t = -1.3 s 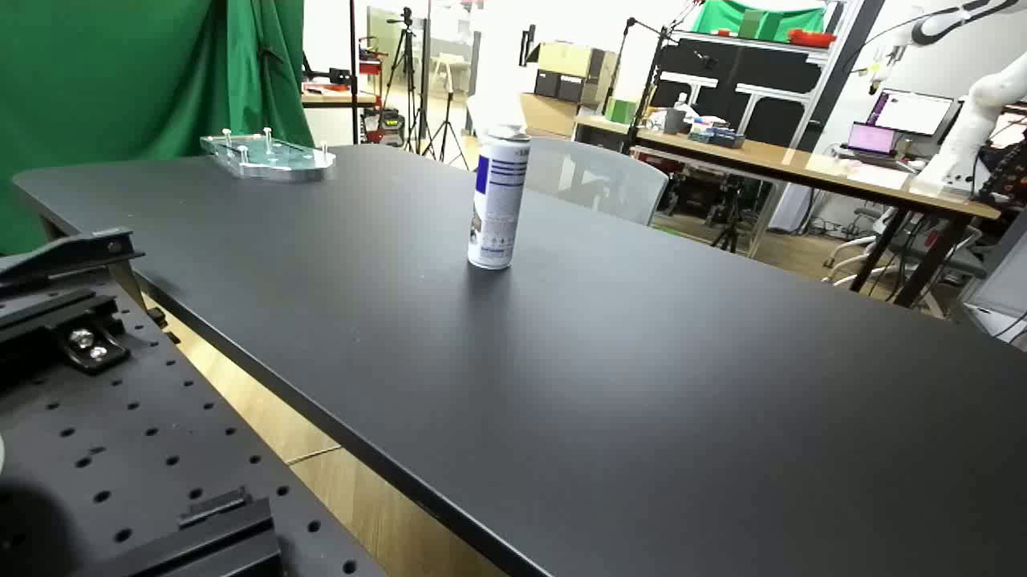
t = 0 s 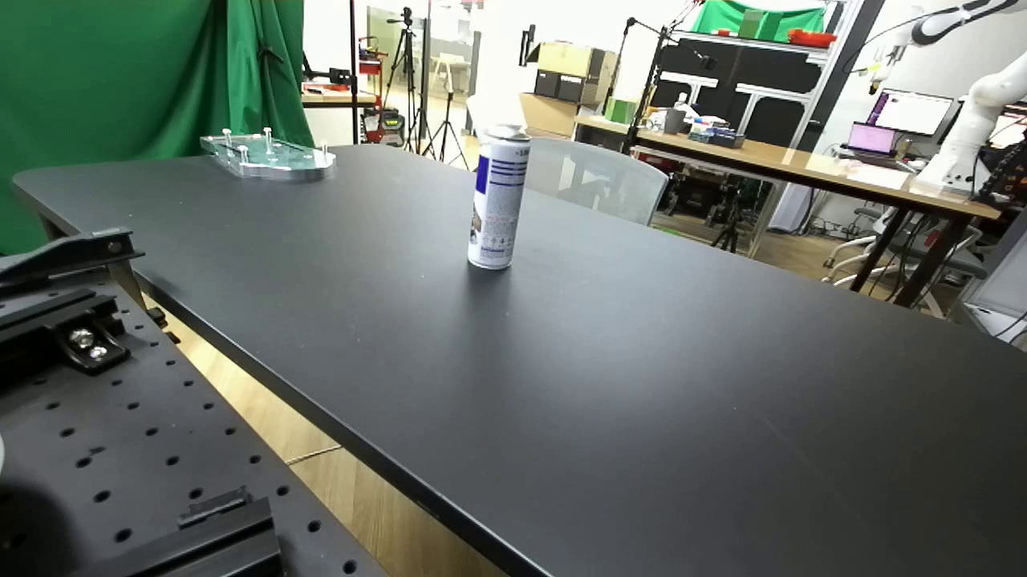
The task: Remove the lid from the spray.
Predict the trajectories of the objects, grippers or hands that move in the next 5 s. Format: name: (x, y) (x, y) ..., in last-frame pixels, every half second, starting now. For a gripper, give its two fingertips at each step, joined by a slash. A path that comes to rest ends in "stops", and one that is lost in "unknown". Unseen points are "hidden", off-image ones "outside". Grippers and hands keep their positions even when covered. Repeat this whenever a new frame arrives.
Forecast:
gripper: outside outside outside outside/(477, 2) (562, 23)/(482, 47) (537, 53)/(464, 72) (526, 71)/(456, 87) (540, 81)/(469, 97) (537, 86)/(467, 102) (531, 92)/(472, 106) (524, 97)/(477, 107)

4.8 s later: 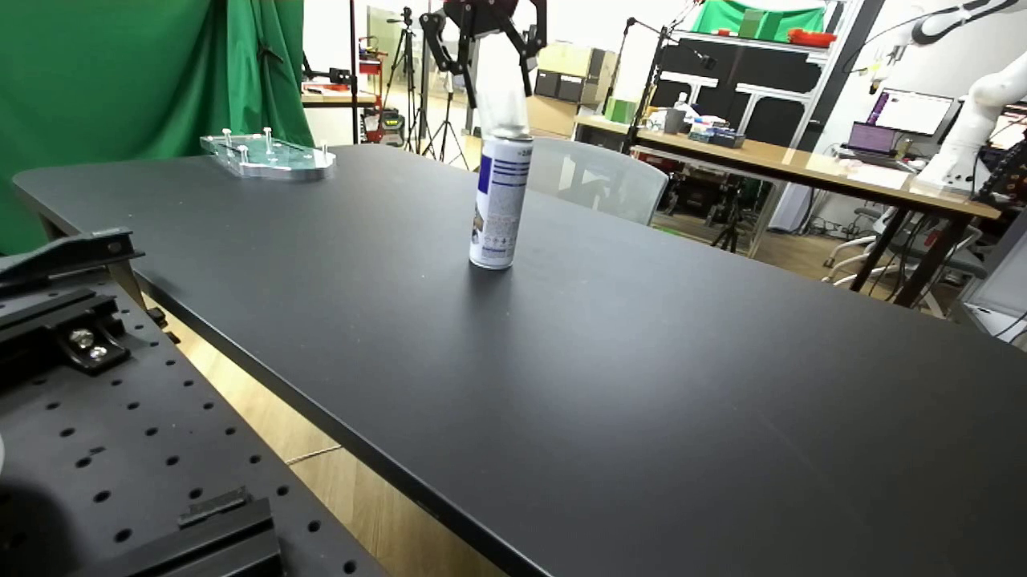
translucent white plastic lid: (502, 112) (494, 101) (491, 50) (537, 35) (588, 66) (617, 108) (626, 133) (639, 179) (641, 212) (643, 243) (639, 266)
gripper: (525, 97)/(478, 107) (517, 88)/(470, 96) (517, 38)/(469, 44) (564, 10)/(512, 20) (631, 44)/(572, 51) (656, 108)/(595, 101) (666, 117)/(606, 112) (675, 172)/(619, 163) (681, 208)/(631, 197) (673, 241)/(627, 227) (665, 261)/(621, 245)

